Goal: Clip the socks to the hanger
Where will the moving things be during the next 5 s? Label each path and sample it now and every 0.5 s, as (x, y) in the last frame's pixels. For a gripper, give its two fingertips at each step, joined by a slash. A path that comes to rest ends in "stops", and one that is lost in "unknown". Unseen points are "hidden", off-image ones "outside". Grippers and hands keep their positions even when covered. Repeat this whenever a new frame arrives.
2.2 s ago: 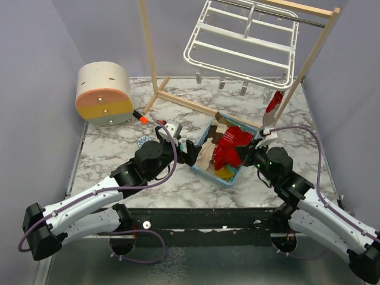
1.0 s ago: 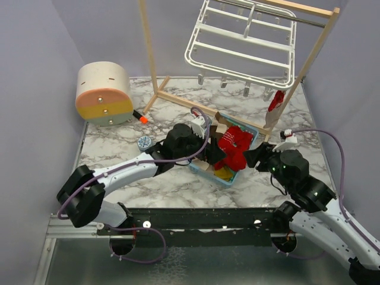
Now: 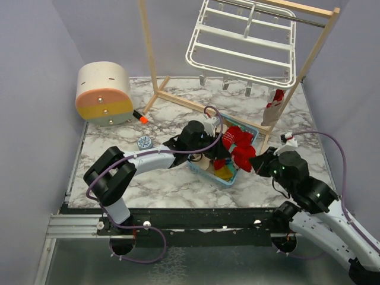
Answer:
red sock with white details: (243, 154) (236, 148) (226, 140) (226, 144) (227, 148) (227, 149) (227, 149) (225, 151) (222, 152) (215, 147) (209, 139)
robot's left gripper: (228, 153)/(231, 155) (220, 142)/(222, 143) (200, 135)/(209, 140) (201, 137)/(212, 144) (217, 142)/(222, 146) (219, 143)/(222, 146) (219, 146)/(221, 149) (220, 151)/(220, 151) (213, 146)/(213, 146) (206, 133)/(206, 133) (207, 129)/(207, 129)
robot's right gripper: (250, 158)/(250, 158) (244, 153)/(244, 153) (230, 140)/(230, 140) (229, 147)/(229, 147) (230, 148)/(230, 148) (230, 148)/(230, 148) (231, 147)/(231, 147) (230, 146)/(230, 146) (239, 149)/(247, 150) (234, 151)/(244, 151) (223, 146)/(231, 145)

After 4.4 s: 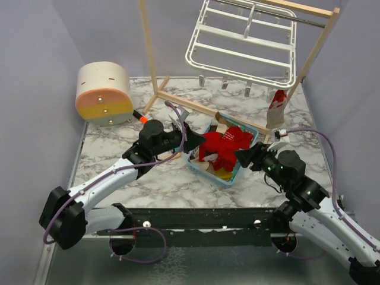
red sock with white details: (216, 148) (210, 140) (201, 149) (193, 178) (209, 165) (222, 158) (216, 167) (212, 171) (211, 172) (213, 171) (219, 168)
robot's left gripper: (206, 138)/(206, 138) (207, 131)/(207, 131) (199, 149)/(199, 149) (190, 180)/(190, 180) (203, 142)/(203, 142) (219, 155)/(219, 155) (204, 183)/(204, 183) (193, 180)/(205, 189) (185, 165)/(200, 175) (183, 163)/(198, 173) (181, 161)/(197, 171)
robot's right gripper: (235, 151)/(244, 151) (224, 147)/(232, 146) (231, 150)/(237, 149) (223, 165)/(231, 164) (224, 165)/(231, 163) (242, 160)/(249, 158) (228, 161)/(237, 161) (221, 161)/(229, 163) (218, 159)/(225, 162) (217, 158)/(221, 160) (218, 157)/(218, 157)

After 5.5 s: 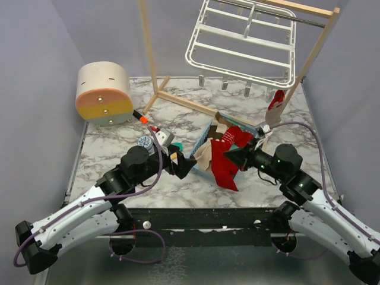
red sock with white details: (224, 166) (229, 170) (231, 174) (230, 175) (229, 175) (226, 176) (220, 171) (218, 166) (219, 167) (221, 165) (222, 162)
robot's left gripper: (181, 148)/(197, 161) (197, 142)/(206, 165) (213, 156)/(212, 178) (219, 160)/(217, 172) (219, 165)/(219, 169) (222, 166)/(222, 166) (215, 166)/(215, 166) (214, 164)/(214, 164) (215, 162)/(215, 162) (221, 157)/(221, 157) (220, 153)/(220, 153)
robot's right gripper: (224, 153)/(224, 153) (240, 163)/(240, 163) (241, 172)/(241, 172) (243, 172)/(243, 172) (240, 171)/(240, 171) (234, 175)/(234, 163) (236, 170)/(238, 157) (232, 165)/(233, 158) (229, 163)/(229, 159) (226, 162)/(226, 161) (246, 145)/(252, 137)

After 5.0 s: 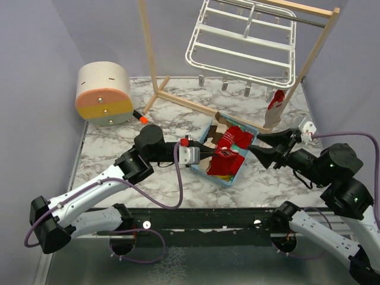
red sock with white details: (222, 162) (224, 153) (226, 150) stops
robot's left gripper: (220, 153)/(220, 153) (223, 144)/(223, 144) (227, 140)/(227, 140) stops
robot's right gripper: (247, 144)/(255, 134) (268, 119)/(284, 115) (271, 106)/(287, 107) (265, 99)/(277, 102) (276, 94)/(282, 96) (280, 95)/(292, 99) (260, 100)/(274, 103) (266, 94)/(278, 98) (279, 94)/(291, 99) (285, 95)/(297, 101) (279, 95)/(292, 100)

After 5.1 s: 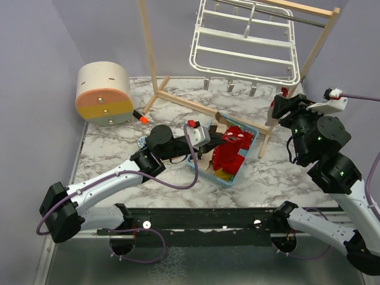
red sock with white details: (226, 150) (226, 150) (226, 150) (225, 151) (226, 154) (226, 157) (226, 157) (225, 157) stops
white clip hanger: (245, 40) (245, 39) (244, 39) (244, 39) (244, 39) (244, 39) (243, 39) (237, 36) (223, 33) (219, 33) (223, 34)
beige sock with red cuff: (277, 107) (274, 109) (273, 110) (271, 111) (270, 111) (272, 110) (272, 110) (263, 105) (253, 103) (251, 100) (262, 98)
robot's left gripper: (227, 139)/(227, 139) (226, 139)/(226, 139) (225, 139)/(225, 139) (224, 140)/(224, 140) (226, 142)/(226, 142) (226, 146)/(226, 146) (223, 148)/(223, 148) (222, 148)/(222, 148) stops
robot's right gripper: (278, 95)/(291, 100) (275, 89)/(288, 94) (278, 88)/(292, 93) (301, 62)/(315, 71) (285, 66)/(303, 80) (287, 68)/(302, 83) (274, 77)/(282, 89) (265, 71)/(268, 77) (250, 65)/(251, 71) (253, 63)/(261, 76) (279, 80)/(292, 91)

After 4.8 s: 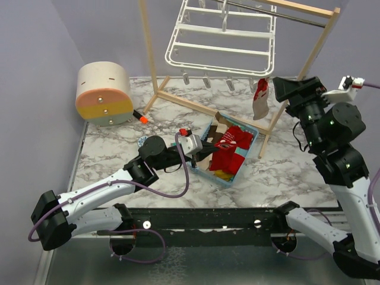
red sock with white details: (223, 156) (222, 157) (222, 157) (225, 154) (227, 152) (229, 150) (229, 150) (227, 151) stops
beige sock with red cuff: (261, 99) (265, 97) (268, 94) (266, 96) (264, 97) (243, 100) (222, 110) (219, 108) (215, 107) (215, 105) (200, 105)
robot's left gripper: (220, 147)/(220, 147) (220, 148)/(220, 148) (220, 148)/(220, 148) (226, 145)/(226, 145) (230, 141)/(230, 141) (232, 138)/(232, 138) (232, 137)/(232, 137) (231, 136)/(231, 136) (230, 136)/(230, 136) (229, 137)/(229, 137) (227, 138)/(227, 138)
robot's right gripper: (276, 77)/(287, 88) (273, 73)/(285, 86) (286, 82)/(289, 94) (281, 72)/(286, 78) (269, 69)/(278, 74) (255, 67)/(265, 70) (240, 72)/(250, 74) (234, 73)/(245, 75) (234, 70)/(245, 72) (231, 69)/(245, 71) (221, 72)/(236, 74)

